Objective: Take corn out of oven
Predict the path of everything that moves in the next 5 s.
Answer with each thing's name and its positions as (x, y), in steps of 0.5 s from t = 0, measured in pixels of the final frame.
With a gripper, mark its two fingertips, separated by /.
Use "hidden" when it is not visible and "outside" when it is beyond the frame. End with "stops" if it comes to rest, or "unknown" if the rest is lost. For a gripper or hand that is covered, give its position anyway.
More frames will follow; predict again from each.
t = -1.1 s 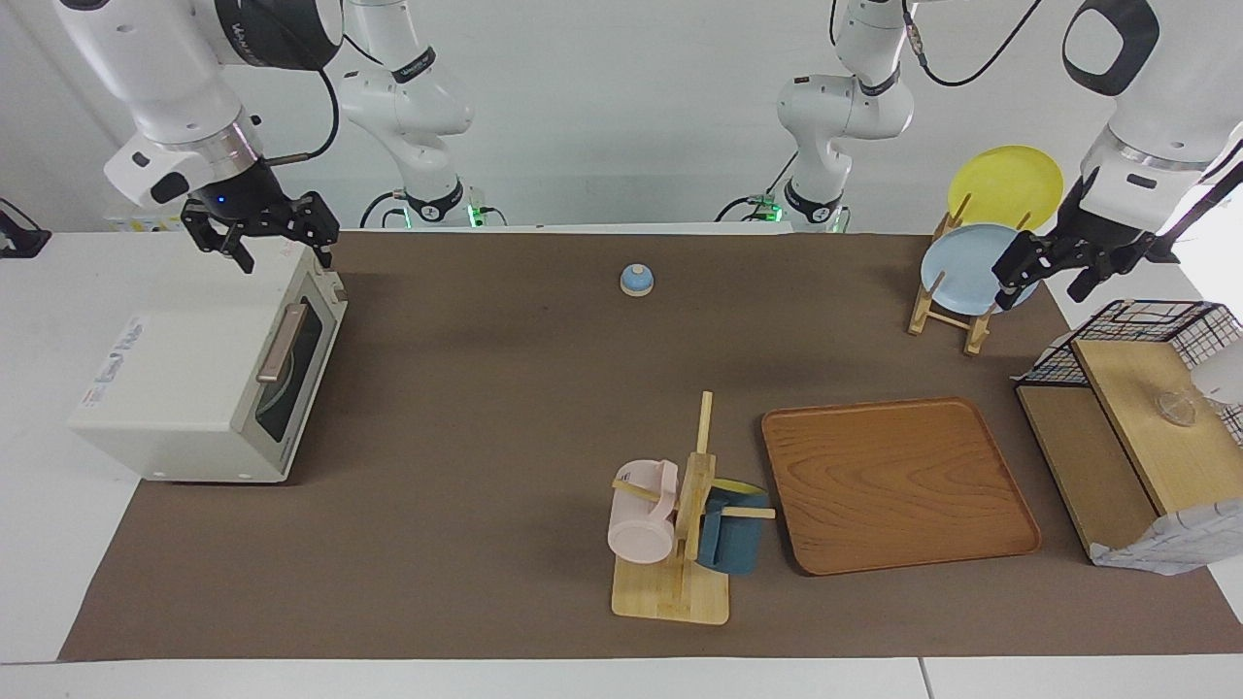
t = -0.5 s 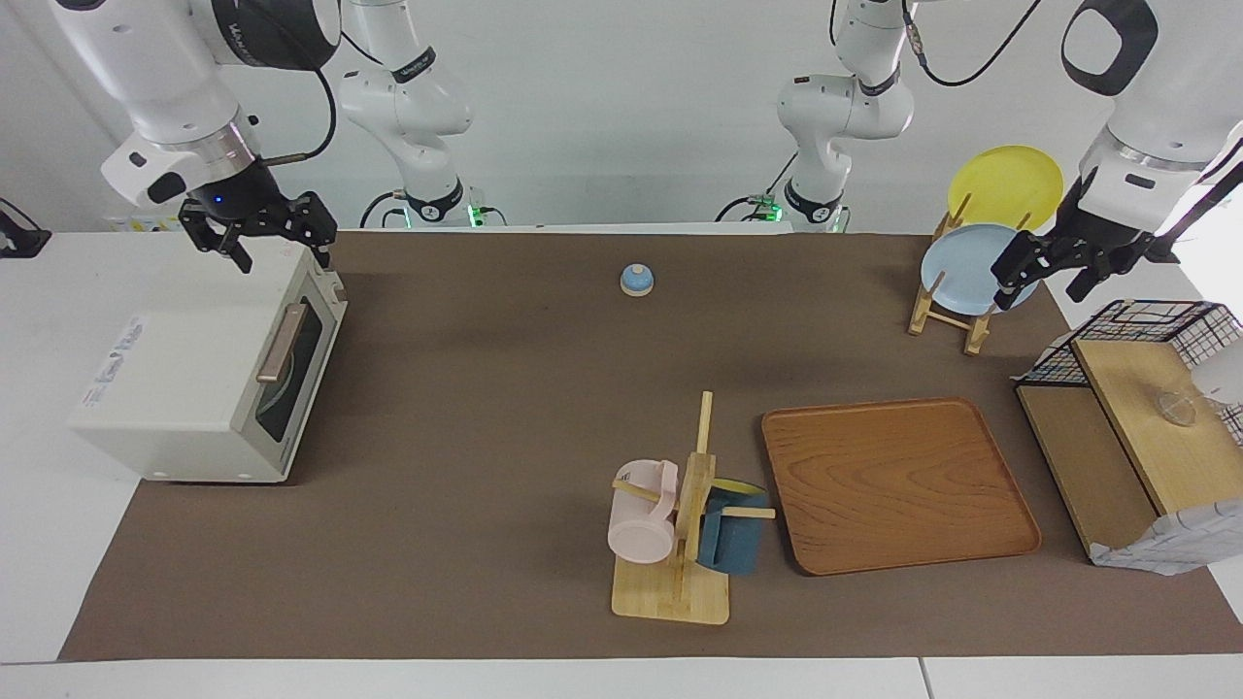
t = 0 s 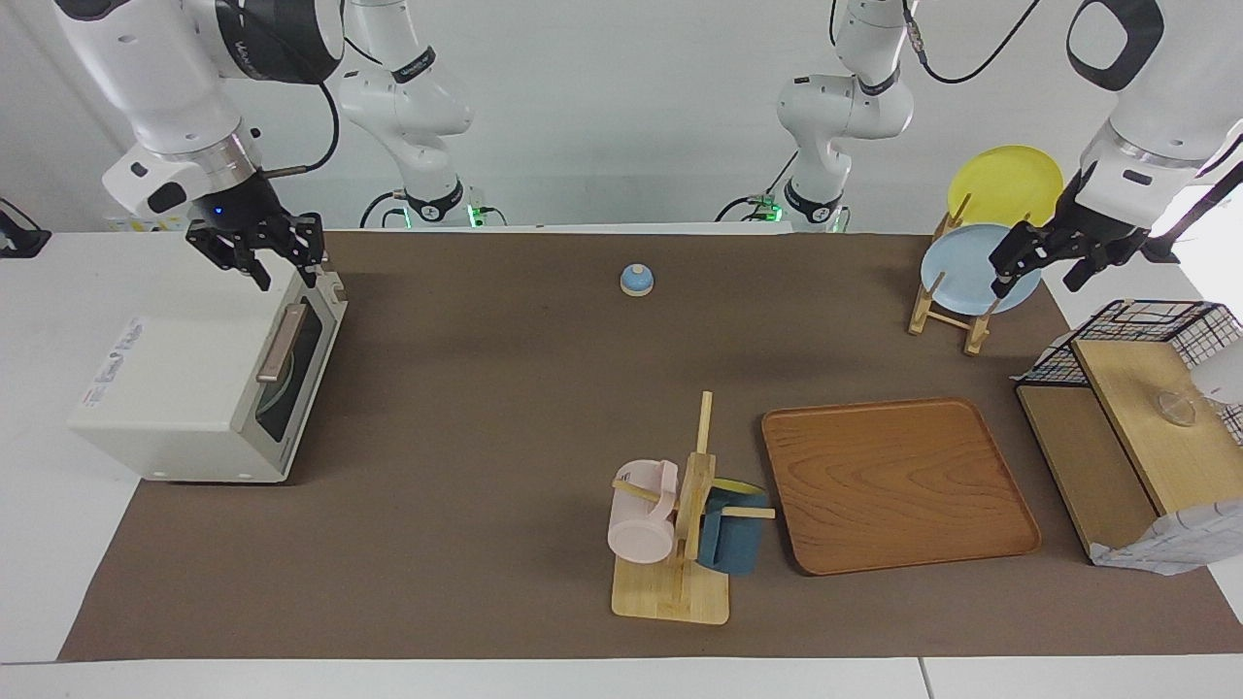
toaster oven door: (297, 365) (297, 365) (297, 365) (313, 372) (341, 383) (355, 395) stops
light green plate: hidden hidden hidden hidden (278, 381) (286, 383) (292, 386) (293, 386) (293, 386) (369, 382) (502, 375)
yellow corn cob: hidden hidden hidden hidden (272, 375) (289, 380) (292, 385) (291, 386) (291, 386) (362, 381) (485, 372)
robot's left gripper: (1003, 291)/(1072, 283) (978, 266)/(1047, 265) stops
robot's right gripper: (266, 285)/(310, 283) (288, 342)/(289, 342) (267, 348)/(268, 348) (276, 354)/(277, 354) (358, 388)/(359, 388) (408, 430)/(409, 430) (428, 415)/(444, 417) (339, 393)/(370, 400) (338, 403)/(366, 408) (360, 394)/(363, 394) (535, 368)/(537, 368)

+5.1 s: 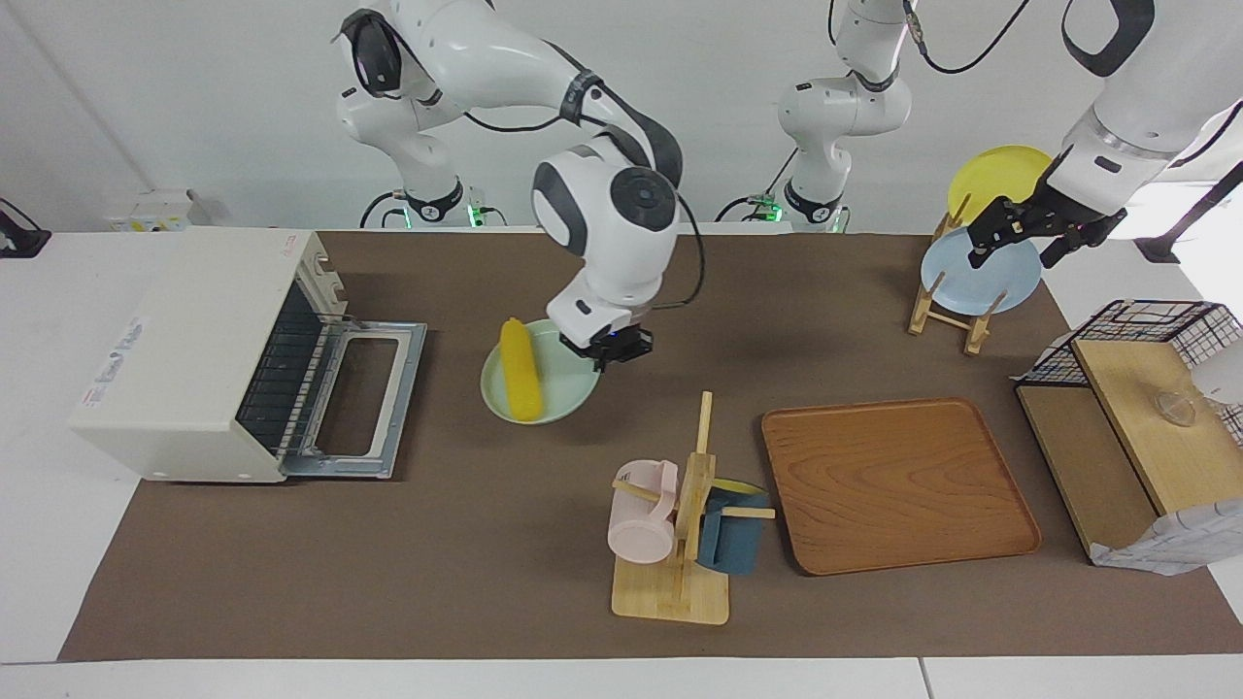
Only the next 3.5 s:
toaster oven door: (357, 398) (357, 398) (357, 398) (357, 398) (357, 398) (355, 395) (316, 373) (298, 365)
light green plate: (540, 373) (651, 390) (653, 404) stops
yellow corn cob: (521, 369) (631, 388) (670, 398) (660, 399) (665, 403) (668, 410) (755, 435) (861, 478)
robot's left gripper: (979, 262)/(1046, 259) (976, 261)/(1044, 259) (909, 294)/(971, 289) (672, 356)/(723, 348) (644, 406)/(681, 399) (647, 412)/(674, 406) (719, 432)/(745, 424) (872, 488)/(908, 479)
robot's right gripper: (597, 369)/(599, 369) (701, 388)/(703, 388) (647, 391)/(688, 396) (468, 420)/(470, 420) (423, 421)/(424, 421) (408, 419)/(409, 419) (363, 387)/(364, 387) (290, 351)/(307, 350)

